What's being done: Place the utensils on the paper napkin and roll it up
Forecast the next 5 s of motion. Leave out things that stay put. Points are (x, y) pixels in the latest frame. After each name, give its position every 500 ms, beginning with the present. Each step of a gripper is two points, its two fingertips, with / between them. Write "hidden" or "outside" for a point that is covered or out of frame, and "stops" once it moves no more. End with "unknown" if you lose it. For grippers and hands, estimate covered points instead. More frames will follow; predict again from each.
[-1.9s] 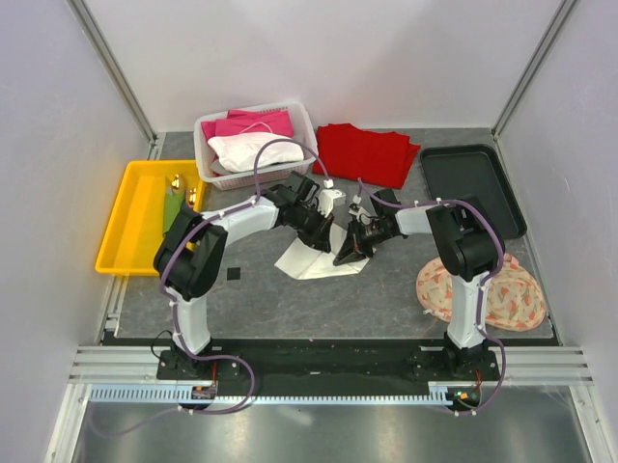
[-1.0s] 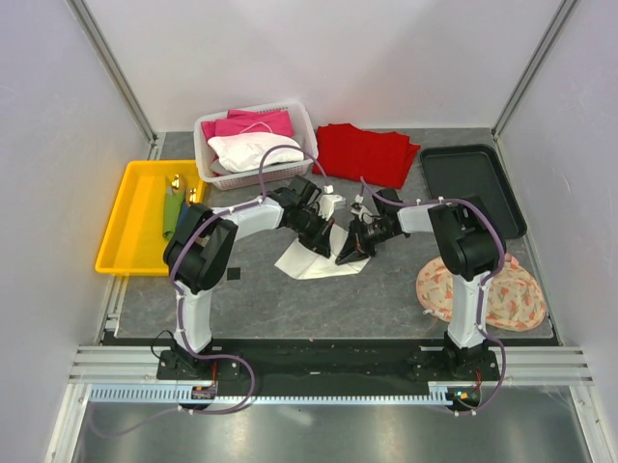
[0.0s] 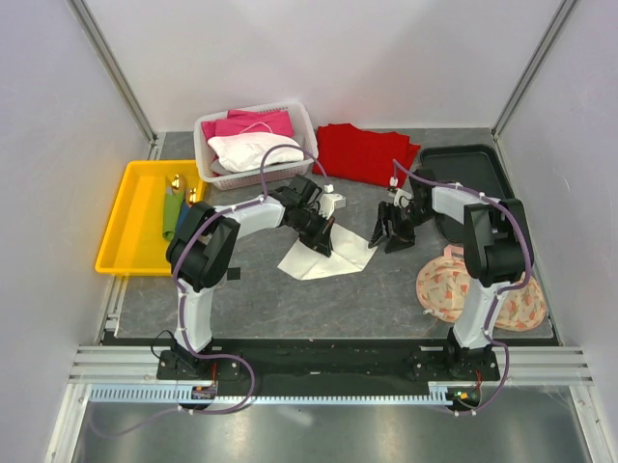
white paper napkin: (325, 254) (324, 254) (321, 253) (317, 253) (313, 253) (313, 253) (314, 252) (314, 252) (312, 251) stops
robot's right gripper: (370, 246)/(385, 251) (359, 243)/(372, 250) (355, 245)/(360, 249) (344, 252)/(344, 252) (340, 250)/(340, 250) (341, 250)/(341, 250) (341, 250)/(341, 250) (344, 259)/(354, 267) (350, 262)/(352, 264) (336, 256)/(337, 256) (326, 251)/(326, 251)

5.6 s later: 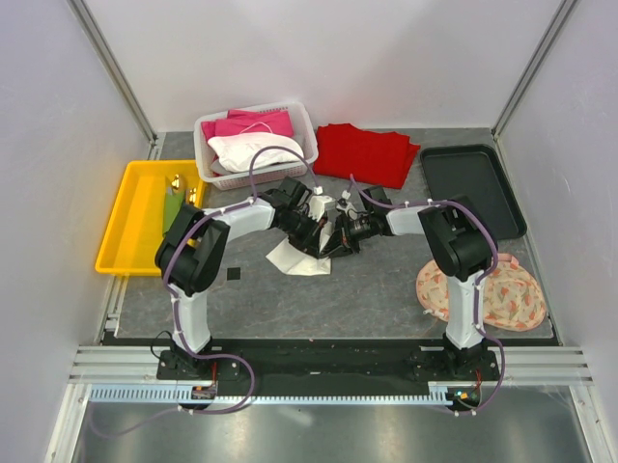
robot's left gripper: (319, 256)/(319, 256) (312, 255)/(312, 255) (307, 264)/(307, 264) (307, 264)/(307, 264) (306, 263)/(306, 263) (289, 246)/(289, 246) (305, 218)/(305, 218) (316, 229)/(316, 229) (317, 237)/(317, 237) (309, 242)/(309, 242) (305, 242)/(305, 242)
robot's right gripper: (320, 257)/(320, 257) (321, 259)/(321, 259) (320, 259)/(320, 259) (313, 257)/(313, 257) (308, 256)/(314, 262) (303, 248)/(315, 261) (303, 247)/(315, 261) stops

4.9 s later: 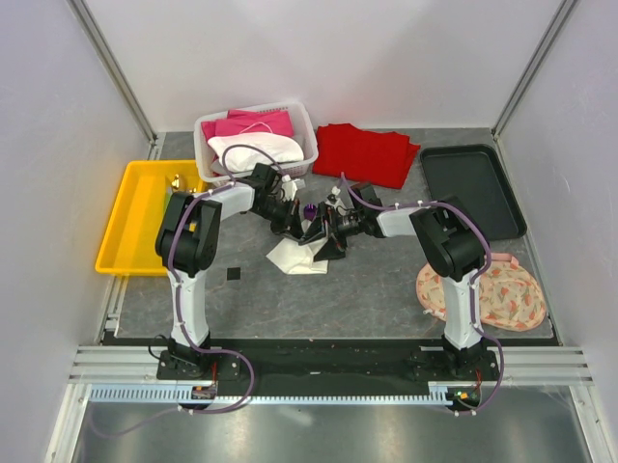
robot's right gripper: (301, 244)/(314, 259) (298, 241)/(312, 256) (297, 242)/(310, 258) (297, 243)/(311, 258) (301, 223)/(310, 229) (311, 223)/(312, 223) (303, 226)/(304, 226) (308, 229)/(309, 229) stops

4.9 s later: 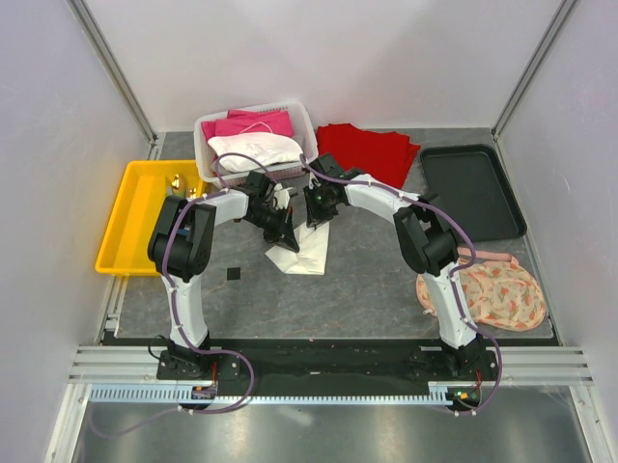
robot's left gripper: (298, 250)/(298, 250) (299, 250)/(299, 250) (299, 250)/(299, 250) (298, 250)/(298, 250) (310, 246)/(310, 246) (312, 257)/(312, 257) (311, 257)/(311, 257) stops
robot's right gripper: (309, 225)/(311, 225) (303, 229)/(306, 229) (307, 239)/(309, 239) (308, 243)/(310, 243) (307, 242)/(308, 242) (307, 242)/(308, 242) (306, 242)/(308, 242) (306, 242)/(308, 242) (304, 241)/(309, 241) (306, 236)/(312, 236) (305, 236)/(309, 236)

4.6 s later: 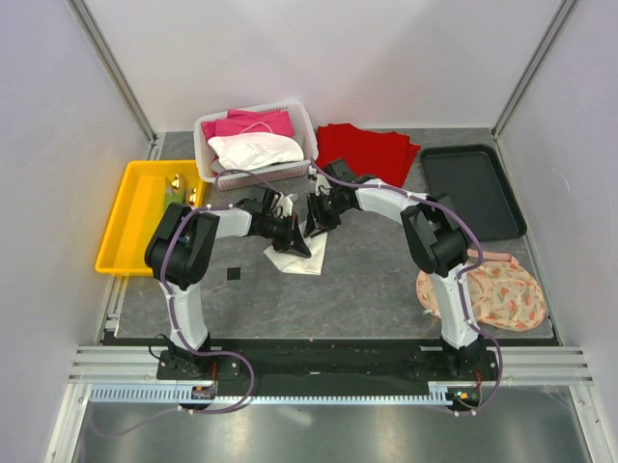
robot's left gripper: (310, 255)/(310, 255) (301, 253)/(303, 253) (296, 250)/(297, 250) (299, 254)/(299, 254) (299, 254)/(299, 254) (299, 254)/(299, 254) (300, 255)/(300, 255) (279, 252)/(288, 246) (256, 257)/(269, 248) (277, 253)/(288, 245) (289, 252)/(295, 248)

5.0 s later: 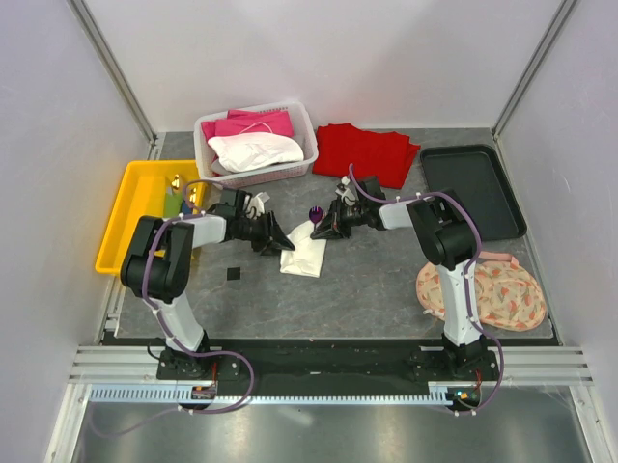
white paper napkin: (304, 251) (303, 251) (302, 251) (306, 251) (311, 251) (313, 251) (313, 250) (313, 250) (312, 250) (317, 251) (320, 251)
robot's left gripper: (289, 252)/(295, 248) (286, 258)/(296, 248) (286, 259)/(295, 248) (299, 241)/(299, 241) (314, 249)/(314, 249) (316, 252)/(316, 252) (315, 252)/(315, 252) (315, 252)/(315, 252) (315, 252)/(315, 252) (327, 246)/(327, 246) (327, 252)/(328, 251)
robot's right gripper: (313, 237)/(313, 238) (313, 237)/(313, 238) (313, 237)/(313, 238) (313, 237)/(313, 238) (312, 238)/(313, 238) (312, 238)/(312, 238) (312, 236)/(313, 237) (322, 228)/(323, 229) (318, 231)/(319, 232) stops

